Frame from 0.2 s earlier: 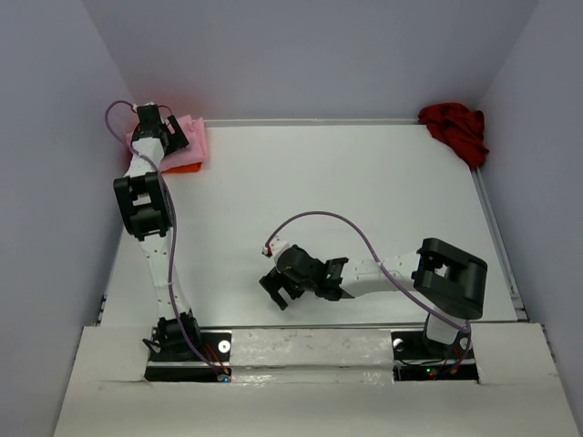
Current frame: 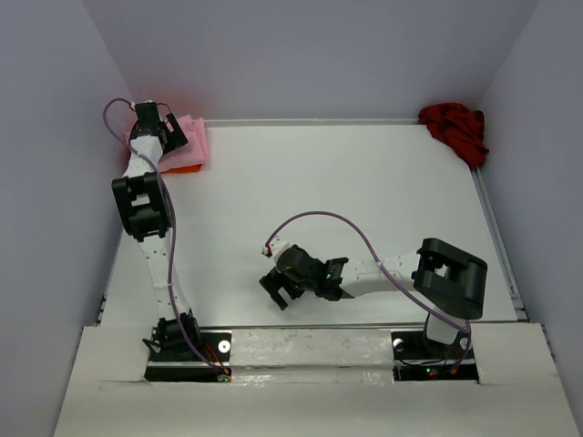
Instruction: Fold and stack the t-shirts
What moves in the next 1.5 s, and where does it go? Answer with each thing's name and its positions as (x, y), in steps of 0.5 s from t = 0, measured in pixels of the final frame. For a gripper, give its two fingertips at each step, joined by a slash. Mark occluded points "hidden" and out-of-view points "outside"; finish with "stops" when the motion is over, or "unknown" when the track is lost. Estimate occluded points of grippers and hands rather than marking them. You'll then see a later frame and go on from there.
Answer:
left gripper: (170, 114)/(156, 120) (210, 116)/(193, 121) (247, 149)/(230, 154) (272, 172)/(256, 175)
right gripper: (284, 309)/(297, 298) (293, 283)/(308, 276) (300, 232)/(317, 230) (321, 200)/(337, 202)

